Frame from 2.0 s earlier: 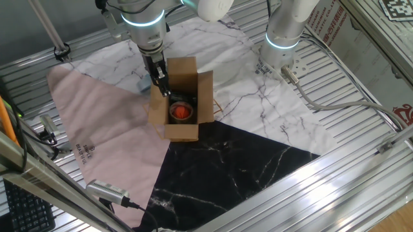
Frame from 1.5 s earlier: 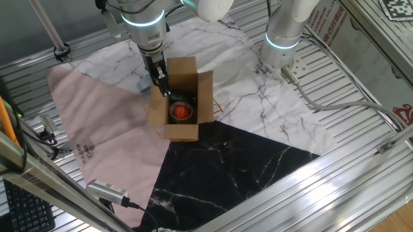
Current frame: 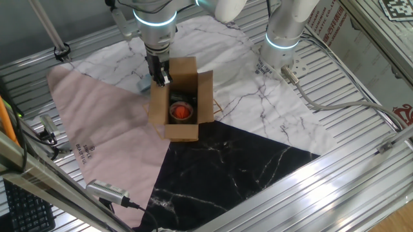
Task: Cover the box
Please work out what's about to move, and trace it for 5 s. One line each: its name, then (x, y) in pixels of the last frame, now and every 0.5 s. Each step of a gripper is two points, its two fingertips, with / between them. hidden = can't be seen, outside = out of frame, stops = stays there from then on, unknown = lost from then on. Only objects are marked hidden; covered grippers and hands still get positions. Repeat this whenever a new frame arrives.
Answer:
gripper: (160, 86)/(160, 86) (159, 86)/(159, 86) (159, 86)/(159, 86) (159, 86)/(159, 86) (160, 85)/(160, 85) (166, 60)/(166, 60) (171, 37)/(171, 37) (171, 39)/(171, 39) (175, 42)/(175, 42) (177, 47)/(177, 47) (177, 50)/(177, 50)

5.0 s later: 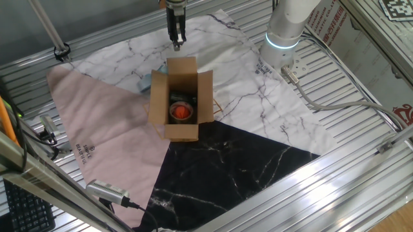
gripper: (177, 49)/(177, 49) (176, 52)/(176, 52) (177, 51)/(177, 51) (176, 54)/(176, 54) (176, 53)/(176, 53) (176, 55)/(176, 55) (176, 56)/(176, 56) (176, 56)/(176, 56) (176, 59)/(176, 59) stops

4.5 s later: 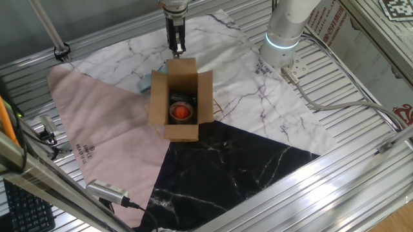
gripper: (176, 59)/(176, 59) (176, 60)/(176, 60) (177, 64)/(177, 64) (177, 67)/(177, 67) (178, 71)/(178, 71) (179, 77)/(179, 77) stops

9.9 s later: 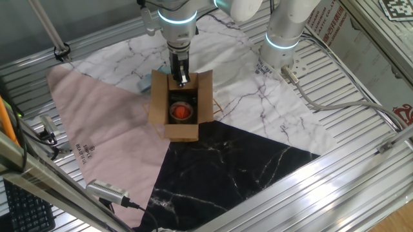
gripper: (180, 87)/(180, 87) (180, 87)/(180, 87) (181, 86)/(181, 86) (181, 86)/(181, 86) (177, 92)/(177, 92) (178, 92)/(178, 92) (169, 104)/(169, 104) (161, 121)/(161, 121) (158, 134)/(158, 134) (158, 143)/(158, 143) (158, 151)/(158, 151)

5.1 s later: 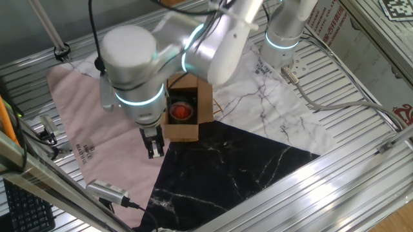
gripper: (158, 153)/(158, 153) (158, 159)/(158, 159) (159, 159)/(159, 159) (159, 159)/(159, 159) (159, 159)/(159, 159) (159, 159)/(159, 159) (162, 159)/(162, 159) (173, 157)/(173, 157) (182, 154)/(182, 154) (184, 152)/(184, 152) (185, 146)/(185, 146)

